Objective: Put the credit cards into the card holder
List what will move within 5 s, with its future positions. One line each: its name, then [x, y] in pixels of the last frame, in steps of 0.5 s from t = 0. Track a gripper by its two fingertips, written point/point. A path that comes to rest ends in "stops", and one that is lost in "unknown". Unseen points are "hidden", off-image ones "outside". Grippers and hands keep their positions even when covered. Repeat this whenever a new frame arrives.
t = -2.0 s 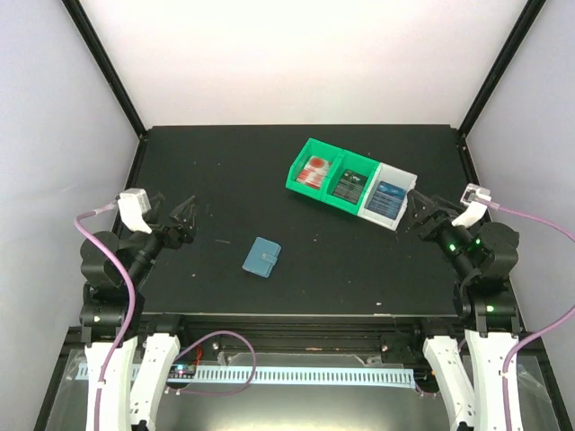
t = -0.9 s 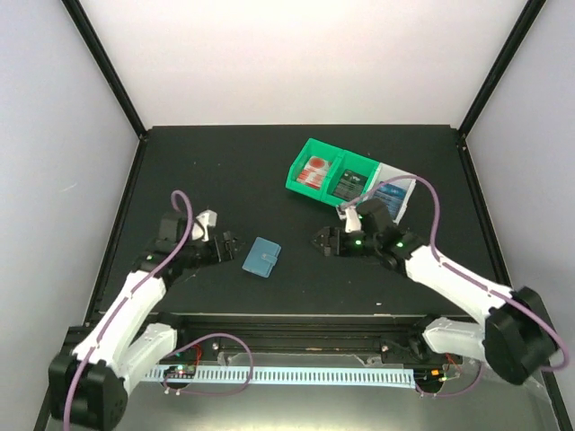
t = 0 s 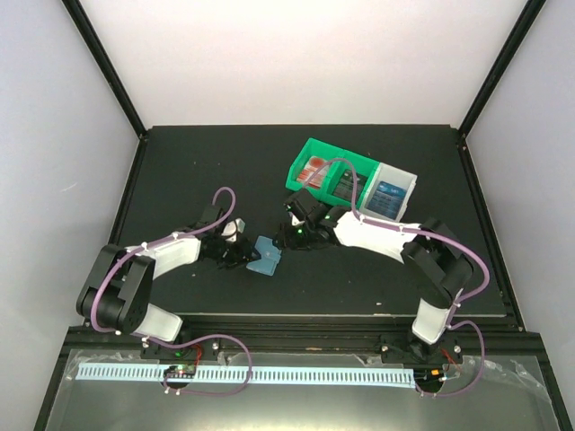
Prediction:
blue card holder: [265, 256] [272, 254] stops
robot's left gripper: [249, 262]/[260, 257] [256, 261]/[265, 258] [256, 260]/[265, 257] [258, 261]/[267, 257] [267, 265]/[271, 262] [269, 262]/[270, 261] [269, 261]/[270, 261] [269, 260]/[269, 259] [268, 261]/[269, 261] [268, 261]/[269, 261] [263, 263]/[271, 259]
robot's right gripper: [274, 243]/[291, 244] [289, 251]/[308, 252] [271, 247]/[288, 246] [281, 254]/[289, 254] [283, 251]/[290, 252] [279, 243]/[297, 241] [273, 253]/[290, 249] [295, 246]/[306, 244] [290, 246]/[306, 245] [286, 248]/[292, 248] [291, 251]/[292, 251]

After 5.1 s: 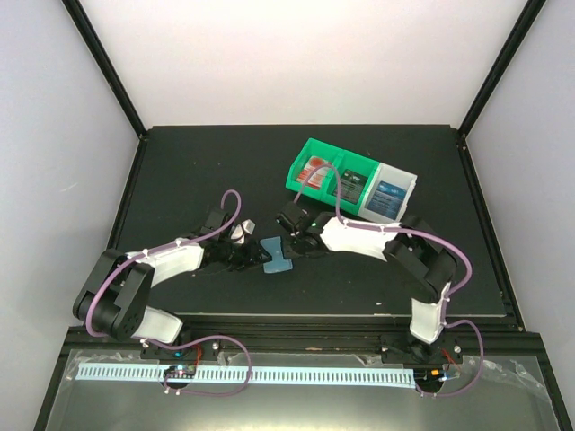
robot's left gripper: [262, 263]/[271, 259] [257, 258]/[275, 251] [259, 259]/[278, 251] [260, 259]/[280, 253] [260, 261]/[280, 256] [255, 256]/[271, 253] [260, 253]/[270, 251] [265, 250]/[266, 250] [266, 252]/[268, 252] [266, 252]/[268, 252] [260, 253]/[265, 252]
robot's right gripper: [292, 250]/[292, 250] [291, 241]/[291, 241] [290, 242]/[290, 242] [288, 243]/[288, 243] [288, 243]/[288, 243] [296, 241]/[296, 241] [299, 244]/[299, 244] [299, 241]/[311, 240] [287, 239]/[291, 239] [280, 255]/[286, 254] [284, 252]/[294, 250]

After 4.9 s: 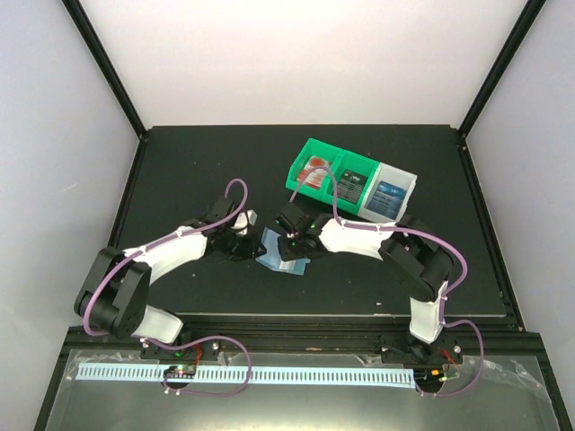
robot's left gripper: [261, 253]/[266, 252] [265, 255]/[267, 254] [268, 256]/[269, 255] [267, 257]/[268, 256] [265, 256]/[266, 256] [265, 255]/[266, 254] [260, 258]/[267, 256] [247, 257]/[265, 254] [245, 256]/[262, 252] [247, 253]/[263, 249] [255, 251]/[268, 249]
robot's right gripper: [282, 253]/[292, 251] [284, 249]/[295, 247] [270, 247]/[284, 245] [277, 249]/[286, 248] [303, 250]/[314, 248] [291, 239]/[299, 238] [274, 254]/[285, 251] [275, 253]/[293, 248] [274, 254]/[296, 246] [272, 247]/[294, 240] [273, 249]/[291, 243]

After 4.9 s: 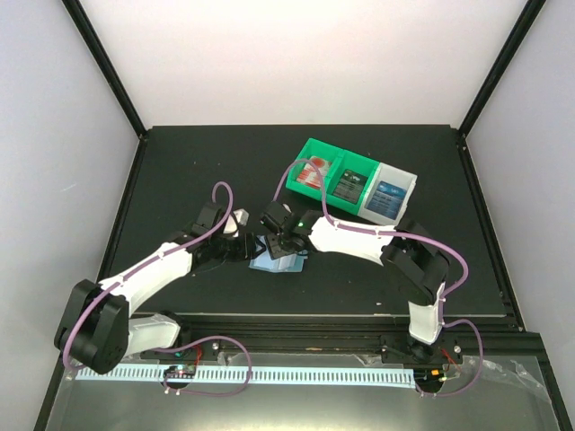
green and white bins with cards: [351, 183] [351, 183] [351, 183] [351, 185] [351, 186] [345, 197] [335, 203] [329, 201] [328, 200] [329, 199] [332, 195]
black credit card: [349, 186] [349, 186] hidden hidden hidden [342, 207] [336, 207] [329, 205] [328, 204] [329, 203] [332, 198]
robot's left gripper: [252, 251]/[265, 248] [266, 261]/[280, 260] [271, 261]/[286, 262] [270, 261]/[286, 263] [269, 262]/[284, 264] [271, 260]/[285, 263] stops
robot's right gripper: [272, 248]/[291, 241] [285, 243]/[301, 240] [319, 201]/[337, 202] [339, 181]/[350, 181] [345, 193]/[354, 192] [336, 211]/[347, 209] [317, 212]/[328, 210] [310, 201]/[323, 196] [323, 200]/[335, 191] [328, 196]/[337, 188] [332, 191]/[338, 185]

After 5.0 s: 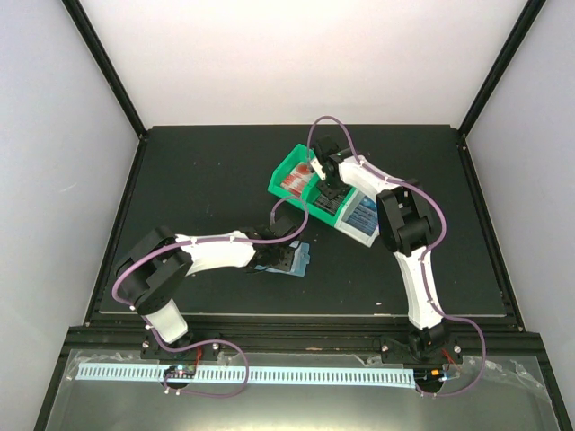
green and white bins with cards: [332, 195] [334, 193] [336, 191] [338, 189] [340, 189] [340, 188] [341, 188] [342, 186] [344, 183] stops
black credit card: [332, 198] [334, 195] [336, 193] [338, 191] [340, 190] [340, 190] [341, 189] [341, 188] [342, 186] [342, 183] [344, 176]
robot's right gripper: [333, 191]/[338, 185] [336, 186]/[340, 181] [342, 183]/[345, 180] [347, 176]/[350, 173] [349, 175]/[354, 169] [353, 172]/[354, 170] [355, 173]/[357, 170] [354, 176]/[359, 168] [354, 177]/[360, 169] [354, 172]/[354, 172] [358, 155]/[358, 155]

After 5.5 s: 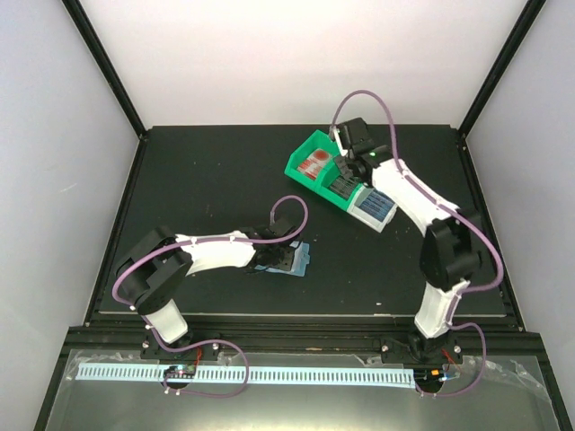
black credit card: [345, 169] [340, 200] [320, 230] [297, 248] [288, 253] [285, 252] [279, 253] [273, 252] stops
robot's left gripper: [275, 258]/[288, 260] [276, 258]/[291, 260] [277, 258]/[289, 259] [271, 259]/[283, 260] [249, 261]/[261, 261] stops
robot's right gripper: [353, 155]/[353, 155] [344, 195]/[344, 195] [324, 233]/[324, 233] [301, 248]/[301, 248] [294, 251]/[294, 251] [290, 251]/[290, 251] [285, 253]/[285, 253] [278, 253]/[278, 253] [273, 251]/[274, 252] [280, 246]/[287, 248] [278, 250]/[278, 250]

